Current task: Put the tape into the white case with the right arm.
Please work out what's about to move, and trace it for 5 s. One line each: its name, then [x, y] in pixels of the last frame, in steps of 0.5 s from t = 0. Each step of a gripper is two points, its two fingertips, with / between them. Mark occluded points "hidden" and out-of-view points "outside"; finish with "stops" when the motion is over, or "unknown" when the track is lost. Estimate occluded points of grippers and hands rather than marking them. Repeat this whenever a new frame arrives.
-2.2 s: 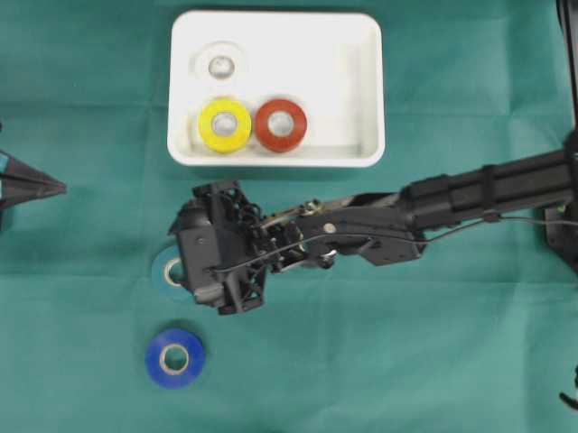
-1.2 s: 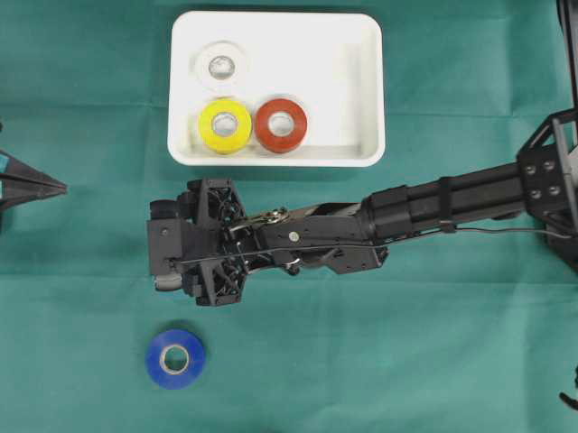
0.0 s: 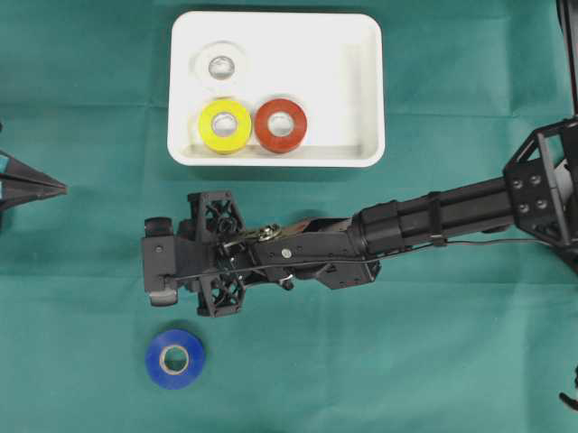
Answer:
teal tape roll: hidden hidden hidden [190, 125] [234, 97] [278, 69] [283, 71] [284, 70] [284, 62] stops
robot's right gripper: [184, 255]/[184, 248] [183, 238]/[183, 231] [183, 217]/[184, 211] [194, 90]/[196, 85] [217, 62]/[220, 56] [284, 46]/[287, 41] [290, 49]/[293, 44] [284, 68]/[305, 29] [329, 82]/[350, 42] [407, 113]/[426, 72] [463, 137]/[480, 95]

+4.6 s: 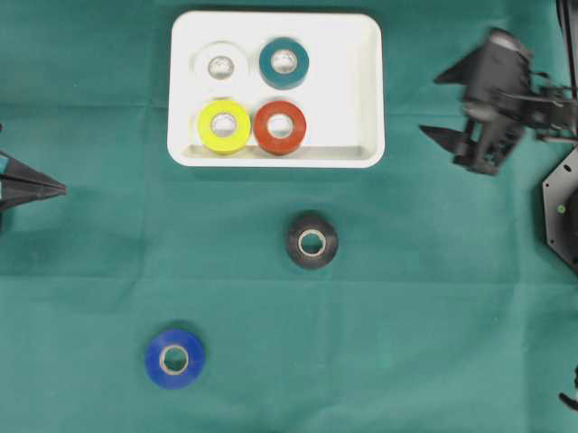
black tape roll: [312, 242] [312, 242] [312, 242] [312, 242] [312, 242] [312, 242] [312, 242] [312, 242] [312, 242] [314, 234] [317, 225]
robot's right gripper: [427, 123]/[445, 81] [462, 144]/[478, 102] [459, 218]/[459, 172] [459, 226]/[456, 180] [411, 232]/[408, 186] [330, 238]/[328, 193] [305, 240]/[303, 195] [307, 237]/[307, 194] [307, 238]/[307, 196] [305, 222]/[305, 217] [312, 212]/[312, 206]

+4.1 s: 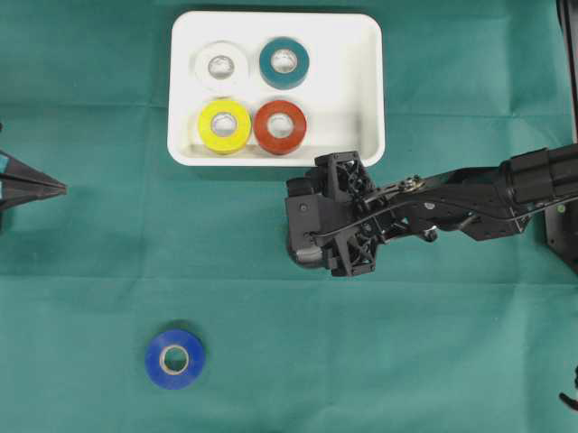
black tape roll: [312, 242] [314, 232] [317, 222] [320, 205] [320, 158] [326, 133] [334, 128] stops
robot's right gripper: [308, 238]/[308, 199] [305, 220]/[305, 214] [315, 205]/[315, 200] [322, 196]/[322, 190] [320, 144]/[321, 138] [328, 108]/[331, 103] [343, 107]/[345, 102] [339, 126]/[356, 82] [389, 133]/[407, 89] [443, 157]/[457, 114] [466, 161]/[482, 120]

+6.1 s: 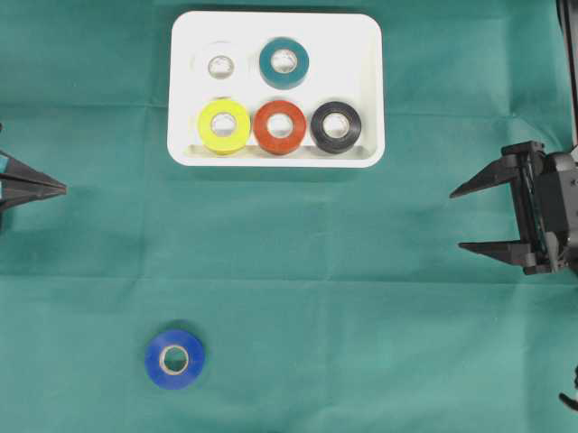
blue tape roll: [174, 359] [174, 359] [174, 359] [174, 359] [174, 359] [174, 359] [174, 359] [174, 357] [173, 347] [172, 333] [172, 328]
robot's right gripper: [466, 243]/[460, 196] [402, 272]/[389, 225] [287, 311]/[274, 264] [208, 339]/[194, 291] [173, 353]/[165, 304] [168, 358]/[165, 310] [167, 352]/[170, 305] [171, 347]/[175, 305] [173, 332]/[173, 323] [178, 314]/[178, 306] [175, 307]/[176, 300]

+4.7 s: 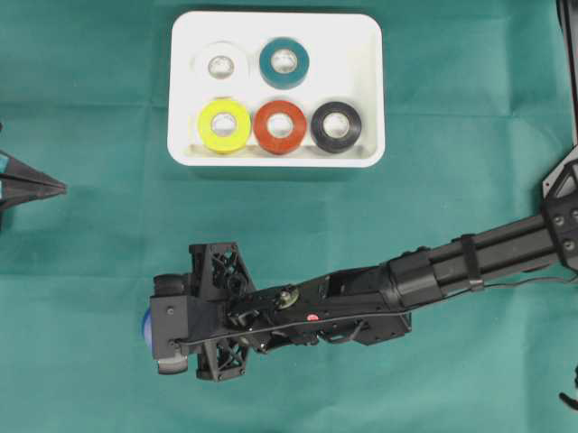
blue tape roll: [172, 328] [170, 310] [158, 209] [168, 122] [224, 88] [291, 67] [328, 65] [337, 71] stops
robot's right gripper: [176, 308]/[177, 301] [175, 303]/[175, 295] [165, 195]/[168, 188] [182, 84]/[186, 78] [229, 60]/[233, 54] [307, 41]/[311, 36] [341, 44]/[344, 39] [349, 49]/[353, 44] [342, 63]/[365, 31] [397, 78]/[420, 45] [422, 103]/[441, 68]

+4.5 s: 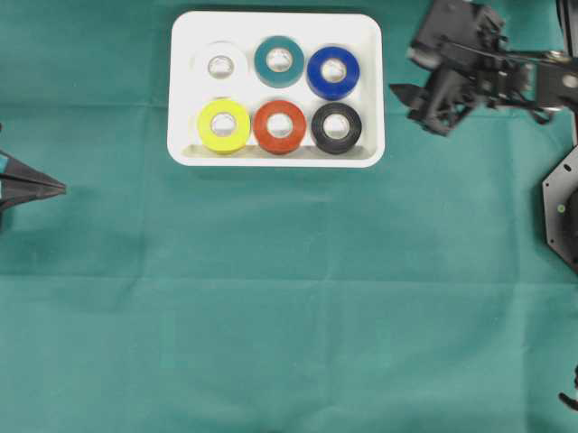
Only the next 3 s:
robot's right gripper: [397, 78]/[420, 45] [422, 103]/[441, 68] [412, 143]/[424, 106] [411, 215]/[411, 173] [420, 218]/[419, 175] [464, 208]/[463, 163] [479, 210]/[477, 165]

